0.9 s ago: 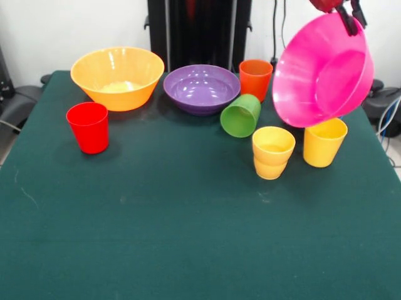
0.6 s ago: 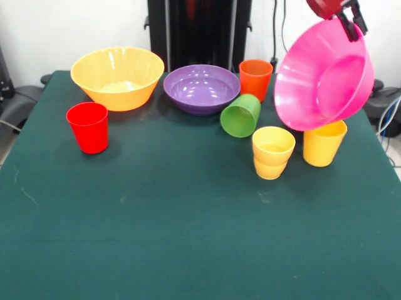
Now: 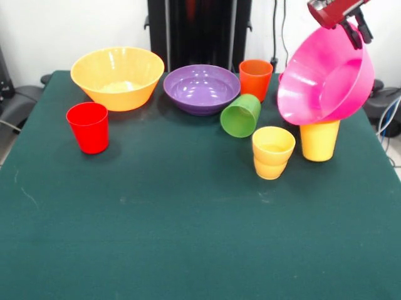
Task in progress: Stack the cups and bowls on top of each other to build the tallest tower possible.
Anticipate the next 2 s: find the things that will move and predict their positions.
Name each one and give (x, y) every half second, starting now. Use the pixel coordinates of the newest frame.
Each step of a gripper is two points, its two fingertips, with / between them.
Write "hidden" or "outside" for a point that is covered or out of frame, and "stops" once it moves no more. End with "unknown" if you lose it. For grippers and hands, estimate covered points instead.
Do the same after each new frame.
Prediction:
large pink bowl: (326, 75) (333, 76) (339, 81) (329, 75) (313, 57)
smooth yellow cup: (320, 134) (322, 135) (326, 141) stops
gripper: (368, 43)/(368, 43) (378, 48)/(378, 48) (386, 44)/(386, 44) (367, 34)/(367, 34) (352, 14)/(352, 14)

